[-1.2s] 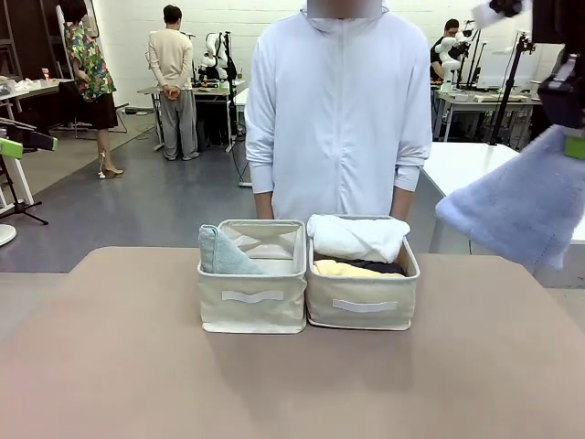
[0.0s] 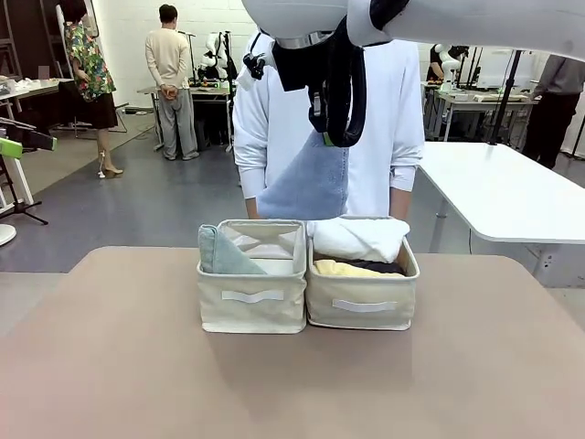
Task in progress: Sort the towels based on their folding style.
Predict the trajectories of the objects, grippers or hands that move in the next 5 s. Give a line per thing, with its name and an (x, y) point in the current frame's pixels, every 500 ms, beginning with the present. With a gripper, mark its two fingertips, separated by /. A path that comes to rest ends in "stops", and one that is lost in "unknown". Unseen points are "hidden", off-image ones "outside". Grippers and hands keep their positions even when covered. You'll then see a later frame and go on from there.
blue folded towel: (311, 186) (287, 202) (266, 220) (260, 224) (263, 234) (265, 244) (269, 254) (271, 251) stops
robot's right gripper: (313, 139)/(312, 143) (298, 150)/(297, 154) (267, 181)/(266, 185) (270, 189)/(269, 193) (265, 192)/(265, 196) (263, 214)/(263, 217) (265, 231)/(263, 241) (262, 220)/(260, 237) (263, 218)/(260, 237) (269, 194)/(265, 213) (350, 194)/(328, 208)

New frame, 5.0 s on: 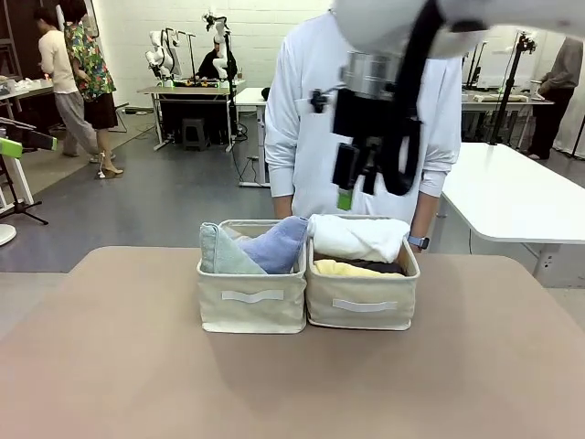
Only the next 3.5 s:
robot's right gripper: (350, 194)/(328, 208) (430, 261)/(404, 278) (427, 258)/(400, 275) (456, 228)/(449, 243) outside (579, 142)/outside (580, 145)/outside (580, 148)/outside

